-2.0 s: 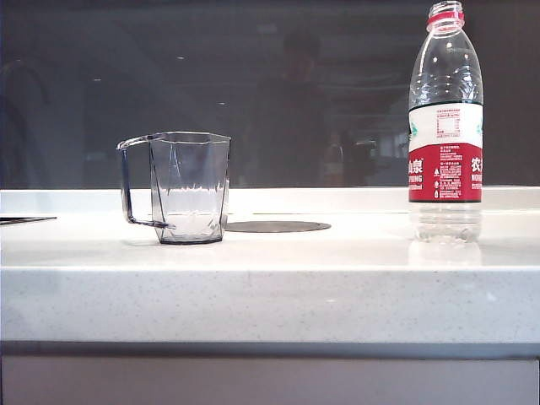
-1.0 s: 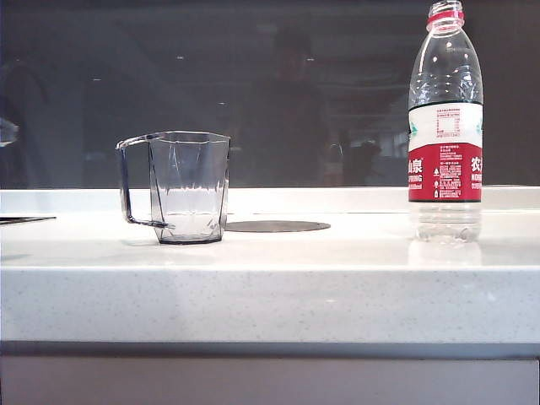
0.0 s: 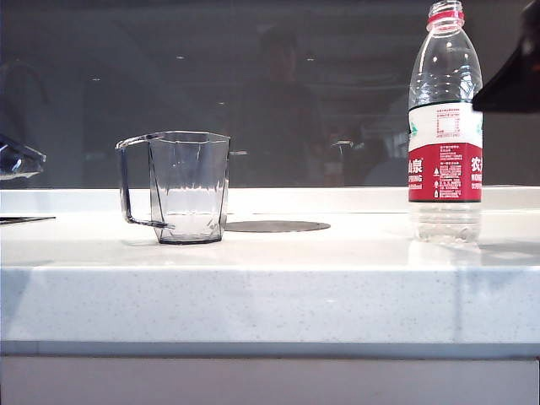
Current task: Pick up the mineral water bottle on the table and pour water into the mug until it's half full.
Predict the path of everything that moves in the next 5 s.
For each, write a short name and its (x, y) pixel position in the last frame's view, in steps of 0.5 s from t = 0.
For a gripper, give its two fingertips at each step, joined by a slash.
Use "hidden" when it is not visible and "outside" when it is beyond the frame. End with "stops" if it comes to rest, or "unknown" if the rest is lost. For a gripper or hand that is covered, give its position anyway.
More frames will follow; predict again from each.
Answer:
clear water bottle with red label: (445, 128) (445, 128) (445, 128) (445, 128) (445, 128) (439, 126) (403, 122) (322, 120) (321, 124) (322, 123) (314, 106)
robot's left gripper: (19, 161)/(19, 161) (14, 132)/(14, 132) (27, 124)/(27, 124) (27, 124)/(27, 124) (27, 124)/(27, 124) (27, 124)/(27, 124) (27, 124)/(27, 124) outside stops
robot's right gripper: (480, 102)/outside (441, 135)/(518, 140) (408, 146)/(480, 150) (393, 154)/(464, 157) (411, 153)/(451, 155) (413, 153)/(450, 155) (361, 142)/(395, 136) (310, 152)/(332, 130) (329, 159)/(339, 128) (330, 154)/(335, 121) (324, 134)/(326, 101)

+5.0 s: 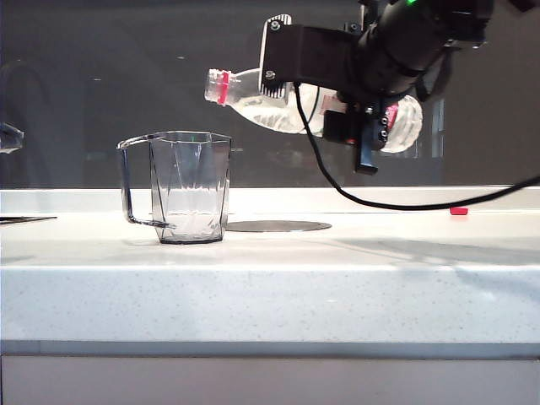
clear water bottle with red label: (315, 106) (309, 105) (311, 106) (311, 105) (312, 102) (314, 100) (349, 87) (388, 112) (407, 133) (394, 132) (392, 132)
robot's right gripper: (326, 136)/(328, 102) (321, 131)/(319, 97) (325, 129)/(322, 99) (325, 127)/(322, 97) (326, 127)/(322, 97) (321, 129)/(328, 101) (334, 112)/(363, 106) (370, 137)/(390, 139) (387, 157)/(409, 161) (359, 156)/(415, 166) (348, 150)/(416, 161)

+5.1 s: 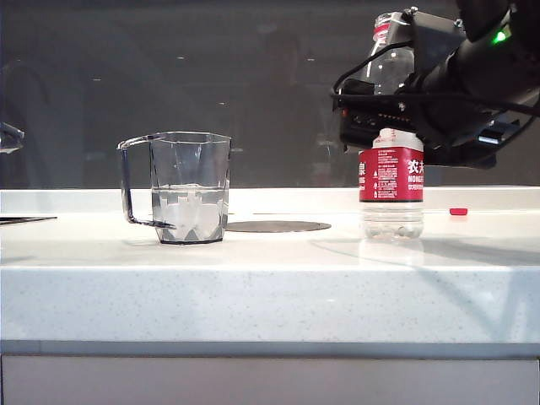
clear water bottle with red label: (391, 132) (380, 128) (396, 130) stops
robot's right gripper: (348, 149)/(416, 160) (342, 140)/(412, 151) (357, 160)/(431, 165) (378, 146)/(457, 152) (385, 139)/(471, 143) (445, 61)/(534, 76) outside outside outside outside outside

